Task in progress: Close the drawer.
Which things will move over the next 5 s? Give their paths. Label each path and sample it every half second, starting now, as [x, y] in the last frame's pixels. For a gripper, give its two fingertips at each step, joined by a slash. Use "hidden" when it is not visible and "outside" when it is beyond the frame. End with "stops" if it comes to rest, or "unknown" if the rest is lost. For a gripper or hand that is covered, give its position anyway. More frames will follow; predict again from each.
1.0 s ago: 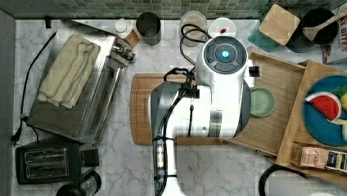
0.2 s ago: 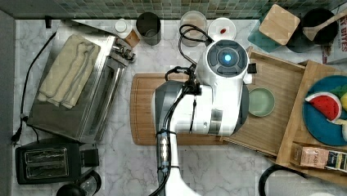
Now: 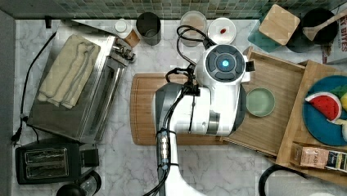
wooden drawer with black handle: [262, 102] [262, 102] [262, 102] [262, 102] [262, 102] [266, 104] [274, 106] [290, 111] [307, 116] [314, 119] [314, 119]
small green bowl: [260, 102] [260, 102] [260, 102] [260, 102] [260, 102] [264, 103] [272, 106] hidden hidden hidden hidden
gripper: [206, 84]/[202, 81] [202, 85]/[198, 82] [201, 81]/[197, 79] [203, 84]/[200, 82] [208, 80]/[204, 78] [217, 81]/[213, 80] [231, 87]/[227, 85] [246, 93]/[242, 92] [266, 99]/[262, 98] [276, 103]/[271, 101] [276, 103]/[271, 102]

